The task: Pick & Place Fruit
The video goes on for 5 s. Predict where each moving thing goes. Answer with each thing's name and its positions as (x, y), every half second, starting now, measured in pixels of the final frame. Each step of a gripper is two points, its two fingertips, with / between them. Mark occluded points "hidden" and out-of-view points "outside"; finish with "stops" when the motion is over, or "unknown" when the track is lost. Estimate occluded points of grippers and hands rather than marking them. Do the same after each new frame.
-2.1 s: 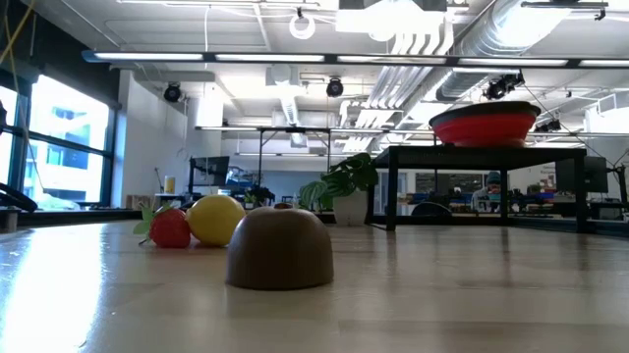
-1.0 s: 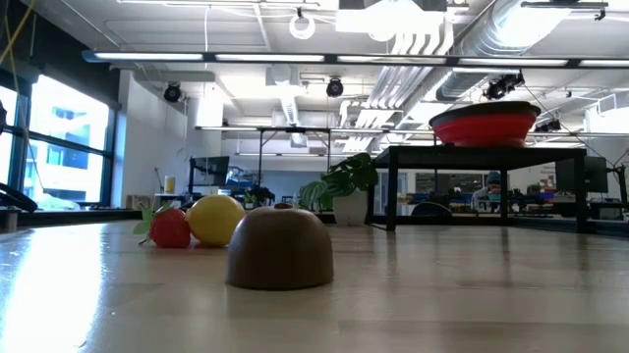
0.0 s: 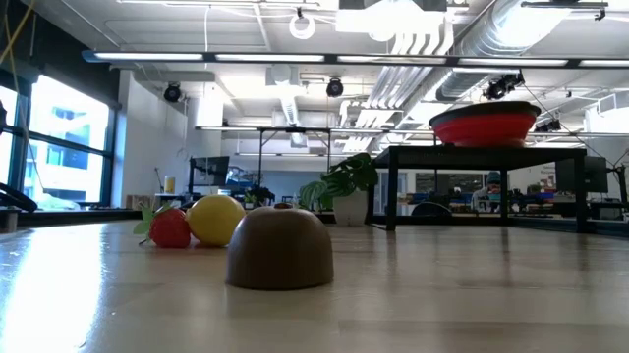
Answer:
tan oval fruit: hidden hidden hidden hidden (443, 43) (450, 82) (455, 106) hidden hidden hidden hidden
robot's right gripper: outside outside outside outside (429, 36)/(449, 37) (429, 86)/(448, 81) (446, 111)/(465, 104) (443, 106)/(468, 95) (421, 50)/(436, 57) (407, 11)/(411, 23) outside/(381, 8)

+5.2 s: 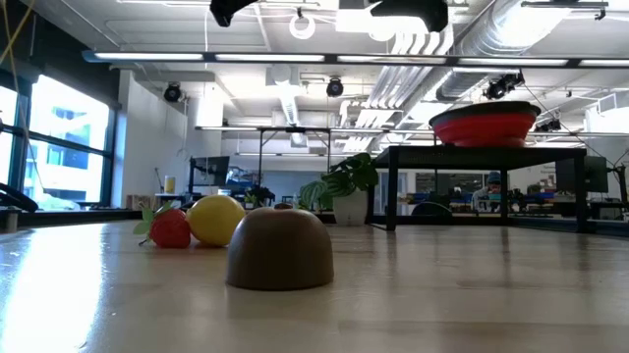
robot's left gripper: outside outside outside (258, 6)/outside (232, 8)/outside (220, 14)/outside outside outside stops
robot's right gripper: outside/(371, 10) outside/(368, 10) outside/(368, 9) (352, 20)/(355, 30) (351, 21)/(354, 31) (351, 20)/(354, 31) (349, 5)/(350, 17) outside outside outside outside

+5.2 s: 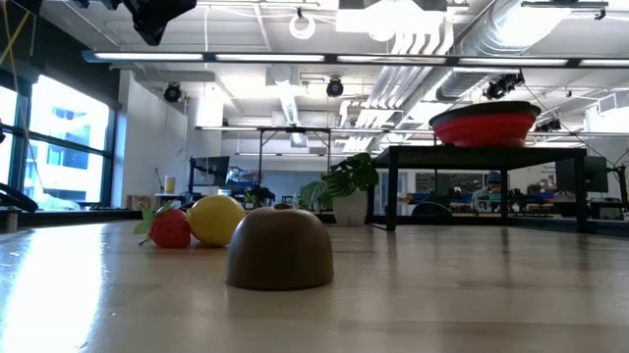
robot's right gripper: outside outside outside outside outside outside outside outside/(309, 8) outside/(288, 52) (245, 15)/(267, 85) (259, 91)/(277, 133)

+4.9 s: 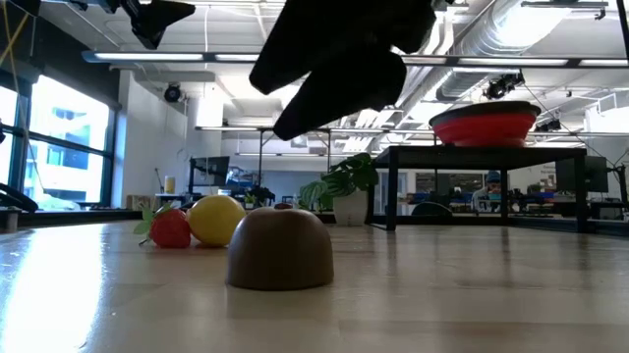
brown kiwi half: (280, 249) (288, 250) (313, 252) (327, 251) (327, 250) (328, 250) (331, 250) (330, 248) (333, 247) (332, 234) (324, 158)
robot's right gripper: (258, 92)/(278, 134) (259, 196)/(275, 211) (263, 271)/(277, 264) (255, 236)/(272, 237) (295, 209)/(300, 221) (317, 220)/(316, 230) (321, 255)/(321, 254) (314, 276)/(318, 267) (314, 276)/(319, 269) (317, 264)/(322, 262) (302, 166)/(311, 193)

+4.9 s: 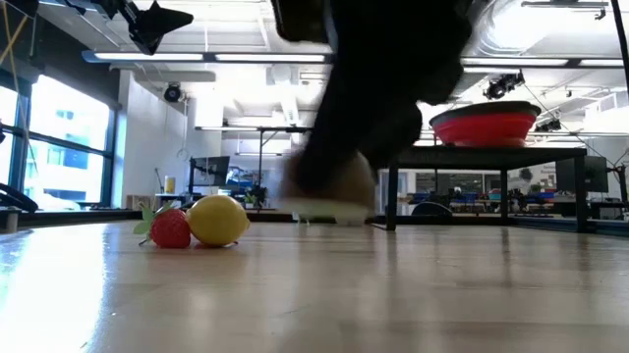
brown kiwi half: (327, 183) (311, 59) hidden hidden hidden (386, 30) (415, 53) (437, 82) (459, 95) hidden hidden
robot's left gripper: (192, 19)/outside (192, 19)/outside (192, 19)/outside (193, 17)/outside (200, 35)/(191, 3) (200, 36)/(191, 2) (199, 42)/(196, 13) (198, 45)/(200, 24) (196, 46)/(201, 30) stops
robot's right gripper: (303, 192)/(311, 212) (289, 42)/(301, 95) outside outside (344, 9)/(362, 20) (378, 29)/(399, 34) (404, 54)/(426, 53) (428, 86)/(449, 83) (448, 102)/(470, 98) (459, 105)/(482, 101) (456, 105)/(487, 98)

